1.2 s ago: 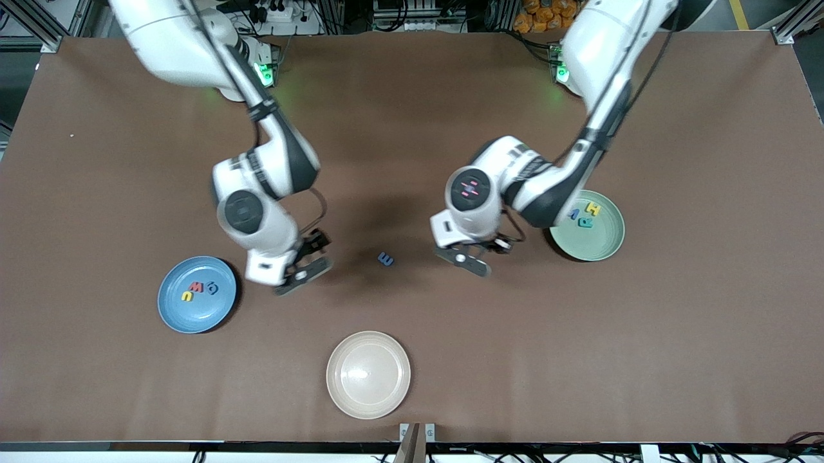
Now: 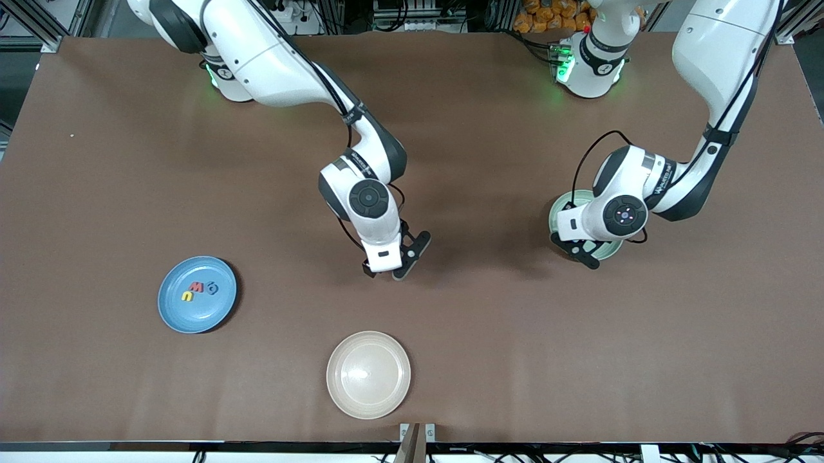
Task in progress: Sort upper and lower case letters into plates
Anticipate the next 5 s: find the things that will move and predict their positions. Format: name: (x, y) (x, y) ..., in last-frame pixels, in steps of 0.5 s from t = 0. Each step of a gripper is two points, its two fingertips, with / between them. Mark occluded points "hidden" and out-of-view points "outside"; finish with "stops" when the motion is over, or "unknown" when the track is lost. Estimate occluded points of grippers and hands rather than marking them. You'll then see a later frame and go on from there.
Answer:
robot's left gripper: (575, 221)/(586, 229) (593, 223)/(604, 231) (588, 218)/(610, 232) (547, 213)/(581, 220) (549, 214)/(583, 220) (549, 217)/(584, 222) (590, 239)/(632, 240) (653, 240)/(706, 235) (691, 199)/(749, 196) (728, 182)/(785, 178) (710, 173)/(768, 171)
robot's right gripper: (378, 269)/(398, 242) (381, 270)/(399, 243) (376, 272)/(395, 245) (375, 274)/(393, 247) (379, 272)/(389, 257) (379, 271)/(385, 262) (351, 280)/(359, 272) (256, 292)/(267, 288) (199, 293)/(211, 292) (178, 297)/(209, 295) (137, 274)/(179, 272)

